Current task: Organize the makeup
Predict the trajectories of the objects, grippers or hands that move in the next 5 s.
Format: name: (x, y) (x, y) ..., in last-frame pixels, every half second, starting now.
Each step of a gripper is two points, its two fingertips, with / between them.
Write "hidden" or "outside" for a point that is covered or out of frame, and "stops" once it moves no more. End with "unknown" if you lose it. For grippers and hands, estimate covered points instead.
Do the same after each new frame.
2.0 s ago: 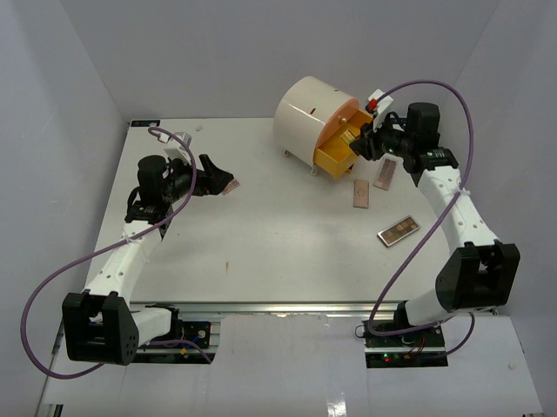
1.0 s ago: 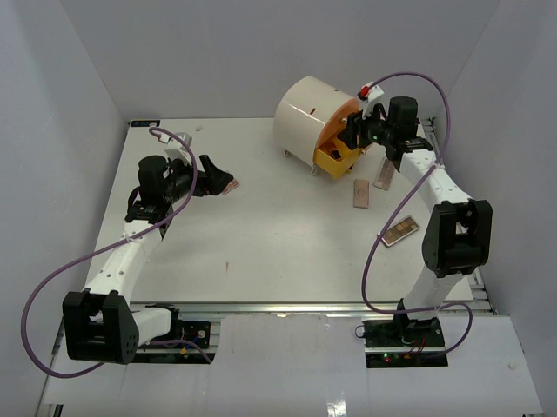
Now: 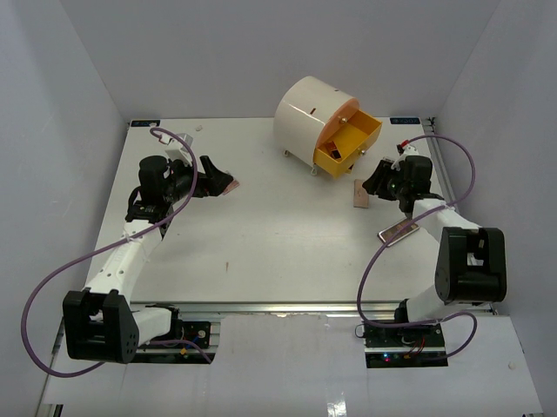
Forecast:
black and gold lipstick: (351, 167) (351, 167) (351, 167) (351, 167) (351, 167) (351, 167) (364, 174) (369, 175) (371, 175) (372, 161) (365, 135)
robot's right gripper: (364, 184)/(374, 187) (354, 174)/(363, 179) (350, 164)/(359, 171) (349, 161)/(357, 168) (347, 160)/(354, 166) (349, 161)/(354, 165) (362, 171)/(367, 175) (366, 174)/(376, 179) (368, 175)/(374, 177) (379, 158)/(385, 159) (370, 137)/(376, 138)

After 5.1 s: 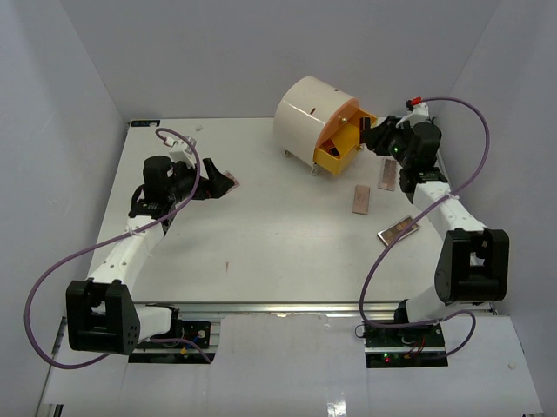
black and gold lipstick: (364, 130) (347, 142) (346, 142) (346, 142) (346, 141) (346, 141) hidden hidden hidden hidden hidden
yellow drawer: (345, 142) (345, 142) (345, 142) (345, 142) (345, 141) (341, 139) (326, 132) stops
robot's left gripper: (212, 181)/(233, 181) (211, 181)/(232, 181) (215, 179)/(235, 180) (254, 122)/(271, 125) (270, 110)/(285, 112) (281, 113)/(293, 116) (280, 116)/(292, 121) (280, 116)/(292, 119) (278, 121)/(290, 122) stops
robot's right gripper: (363, 132)/(369, 133) (347, 131)/(356, 135) (352, 128)/(357, 129) (367, 153)/(369, 153) (377, 164)/(378, 164) (351, 145)/(353, 145) (339, 142)/(345, 143) (339, 154)/(347, 154) (335, 154)/(342, 154) (335, 154)/(338, 154) (343, 159)/(346, 159)

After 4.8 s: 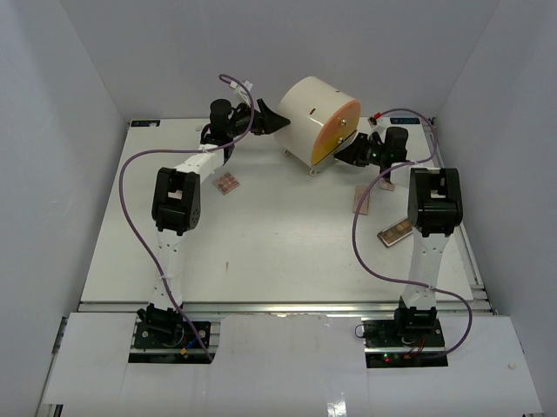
grey-green drawer: (327, 149) (340, 155) (346, 158) stops
rose-gold rectangular compact: (361, 200) (361, 200) (361, 200) (361, 200) (361, 200) (361, 200) (361, 200) (367, 199) (373, 182) (366, 152) (346, 160)
robot's left gripper: (278, 121)/(289, 121) (277, 120)/(289, 120) (277, 120)/(288, 120) (273, 116)/(286, 115) (241, 97)/(257, 96) (216, 155)/(237, 155) (212, 168)/(234, 170) stops
robot's right gripper: (337, 156)/(339, 156) (354, 166)/(357, 167) (359, 170)/(362, 171) (360, 169)/(369, 169) (364, 183)/(380, 181) (354, 205)/(378, 204) (353, 204)/(376, 204) (360, 203)/(374, 203) (368, 200)/(382, 200) (359, 158)/(372, 159) (340, 150)/(356, 157)

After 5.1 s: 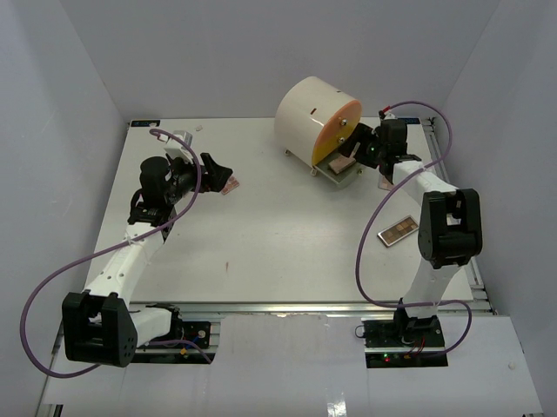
square brown eyeshadow palette: (226, 182) (226, 182) (226, 182) (226, 182) (226, 183) (226, 186) hidden hidden hidden hidden (350, 162)
robot's left gripper: (208, 167)/(231, 170) (209, 179)/(231, 176) (209, 188)/(230, 175) (214, 185)/(234, 173) (214, 189)/(233, 178) (227, 188)/(245, 183) (321, 166)/(338, 180) (336, 149)/(350, 164) (338, 147)/(355, 166) (317, 144)/(341, 165) (229, 174)/(256, 181)
robot's right gripper: (339, 149)/(356, 156) (352, 162)/(370, 155) (357, 178)/(373, 164) (361, 182)/(375, 168) (363, 181)/(378, 167) (365, 181)/(379, 168) (375, 179)/(391, 166) (379, 179)/(395, 168) (381, 178)/(397, 167) (388, 176)/(409, 170) (381, 175)/(405, 173)

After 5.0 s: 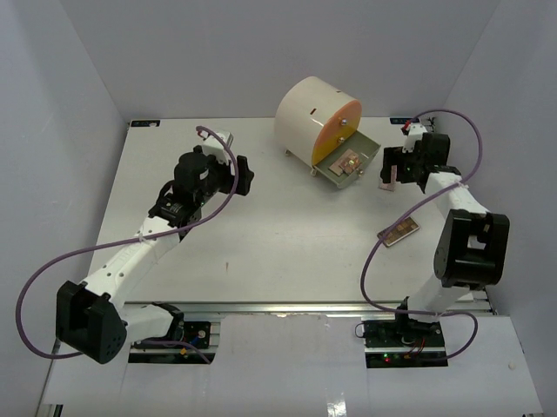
long pink blush palette: (388, 175) (388, 175) (388, 175) (390, 175) (393, 165) (366, 161) (349, 162) (349, 166) stops
robot's left gripper: (226, 165)/(253, 172) (234, 179)/(259, 186) (234, 178)/(259, 185) (234, 178)/(259, 185) (234, 178)/(259, 185) (230, 177)/(256, 183) (228, 176)/(254, 183) (218, 178)/(244, 180) (182, 200)/(203, 184) (175, 194)/(191, 176) (176, 193)/(189, 179)
robot's right gripper: (381, 175)/(406, 173) (384, 171)/(408, 173) (379, 177)/(404, 180) (383, 177)/(397, 179) (389, 174)/(404, 175) (359, 159)/(370, 165) (342, 143)/(354, 155) (346, 141)/(360, 151) (353, 184)/(366, 175) (355, 187)/(367, 174) (358, 187)/(369, 174)

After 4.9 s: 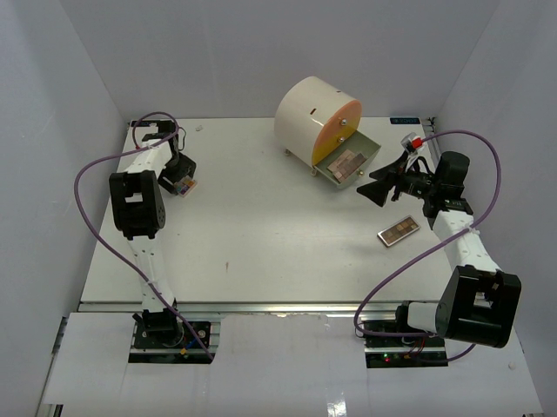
square multicolour eyeshadow palette: (184, 185) (203, 186) hidden hidden hidden hidden (332, 159) stops
robot's left gripper: (175, 193)/(189, 178) (197, 190)/(213, 177) (319, 156)/(336, 169) (340, 142)/(358, 156) (333, 143)/(350, 157) (331, 145)/(352, 162) (324, 150)/(347, 168) (226, 173)/(254, 182) (229, 181)/(256, 191) stops
robot's right gripper: (357, 187)/(369, 174) (361, 187)/(372, 174) (368, 187)/(381, 175) (378, 184)/(392, 173) (380, 183)/(394, 172) (381, 183)/(395, 172) (380, 189)/(395, 180) (386, 200)/(411, 198) (388, 221)/(412, 229) (389, 225)/(413, 236) (389, 224)/(413, 236)

